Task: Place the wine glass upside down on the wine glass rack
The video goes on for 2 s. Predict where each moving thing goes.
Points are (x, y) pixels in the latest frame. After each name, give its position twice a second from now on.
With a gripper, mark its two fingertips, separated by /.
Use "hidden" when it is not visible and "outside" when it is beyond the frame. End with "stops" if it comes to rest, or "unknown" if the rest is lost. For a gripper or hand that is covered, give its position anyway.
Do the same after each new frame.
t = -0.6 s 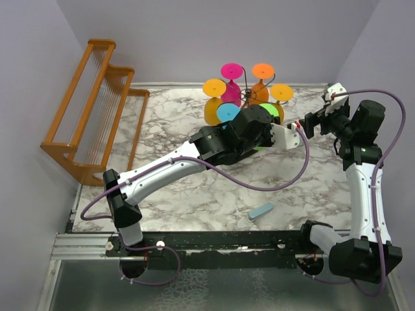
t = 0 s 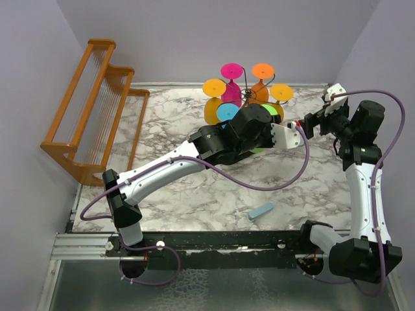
robot's left gripper: (268, 123)/(269, 133) (270, 129)/(270, 160) (243, 125)/(240, 158) (153, 91)/(173, 113) (113, 94)/(143, 96)
robot's right gripper: (300, 120)/(323, 106) (298, 122)/(321, 108) (311, 110)/(339, 103) (316, 108)/(344, 101) (312, 109)/(340, 100)

